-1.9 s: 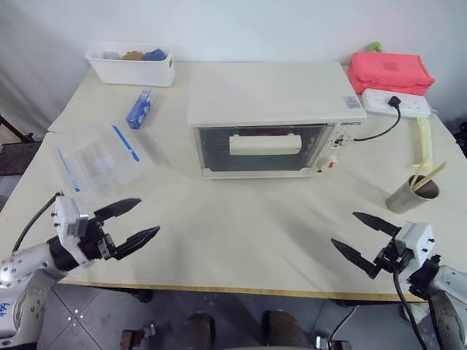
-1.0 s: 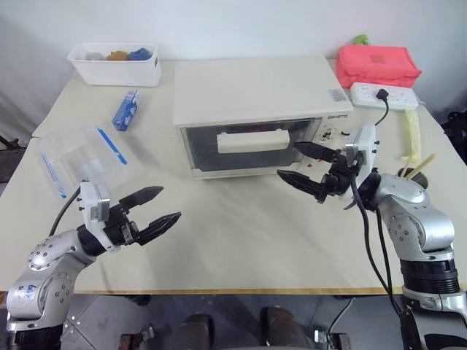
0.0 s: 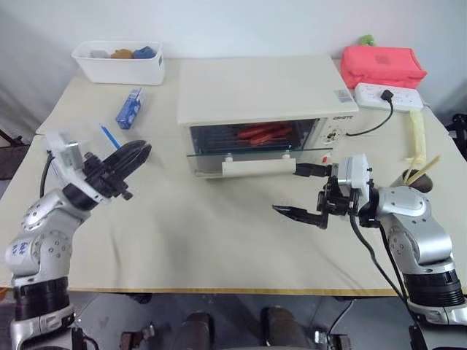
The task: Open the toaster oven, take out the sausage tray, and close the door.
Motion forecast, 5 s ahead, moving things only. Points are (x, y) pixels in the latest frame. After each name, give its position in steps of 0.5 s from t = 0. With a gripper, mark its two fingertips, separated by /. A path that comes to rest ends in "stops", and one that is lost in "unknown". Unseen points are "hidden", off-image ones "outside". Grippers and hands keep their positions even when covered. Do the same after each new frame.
glass toaster oven door with white handle: (255, 162) (255, 178) (255, 198) (255, 202) (254, 202) (250, 203) (246, 200) (245, 199) (257, 201) (264, 209) (262, 207)
metal tray with sausages: (248, 136) (250, 136) (253, 136) (253, 136) (250, 136) (243, 137) (241, 135) (242, 144) (257, 155) (263, 167) (262, 166)
left gripper: (146, 141)/(151, 146) (184, 167)/(187, 169) (215, 196)/(216, 198) (211, 201)/(215, 209) (186, 190)/(197, 210) (176, 185)/(190, 212) (186, 147)/(200, 174) (189, 137)/(202, 163) (193, 144)/(205, 168) (197, 158)/(205, 181) (206, 150)/(215, 176)
right gripper: (291, 169)/(272, 206) (317, 184)/(296, 218) (350, 202)/(327, 231) (305, 151)/(276, 184) (258, 140)/(243, 164) (232, 144)/(230, 153) (226, 145)/(227, 150) (227, 160)/(228, 165) (243, 176)/(245, 180) (250, 190)/(252, 194) (249, 187)/(250, 192)

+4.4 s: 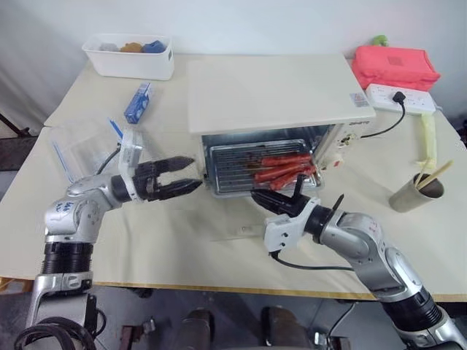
glass toaster oven door with white handle: (264, 209) (262, 207) (258, 202) (258, 201) (256, 201) (255, 201) (255, 201) (254, 202) (254, 202) (255, 199) (261, 173)
metal tray with sausages: (263, 168) (262, 166) (265, 170) (264, 174) (260, 179) (255, 184) (255, 182) (206, 189) (158, 196) (118, 203) (121, 217)
left gripper: (195, 160)/(203, 182) (204, 152)/(213, 177) (205, 147)/(213, 170) (209, 170)/(213, 177) (214, 182)/(217, 184) (233, 184)/(231, 187) (227, 184)/(225, 189) (187, 199)/(185, 203) (146, 213)/(146, 218) (112, 225)/(112, 230) (112, 237)/(111, 242)
right gripper: (250, 191)/(252, 195) (249, 188)/(251, 192) (258, 196)/(259, 200) (261, 201)/(262, 205) (258, 206)/(260, 209) (254, 211)/(255, 215) (267, 212)/(264, 228) (280, 212)/(278, 224) (293, 213)/(293, 219) (304, 209)/(304, 212) (305, 182)/(306, 185)

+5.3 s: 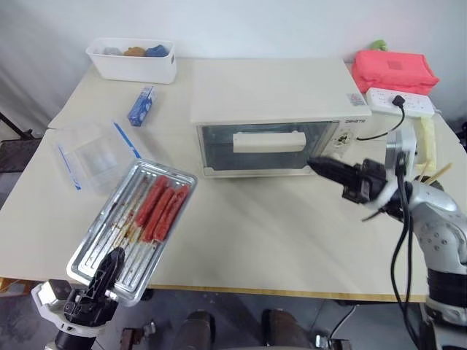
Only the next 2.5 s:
glass toaster oven door with white handle: (263, 149) (256, 149) (258, 149) (274, 149) (257, 148) (263, 149)
metal tray with sausages: (134, 230) (190, 233) (233, 224) (260, 227) (250, 229) (253, 230)
left gripper: (121, 247)/(120, 252) (166, 238)/(163, 243) (207, 222)/(204, 226) (239, 222)/(236, 225) (224, 227)/(221, 232) (138, 211)/(144, 244)
right gripper: (307, 160)/(308, 163) (359, 214)/(346, 241) (383, 233)/(360, 264) (383, 232)/(357, 262) (366, 233)/(344, 265) (365, 241)/(352, 279)

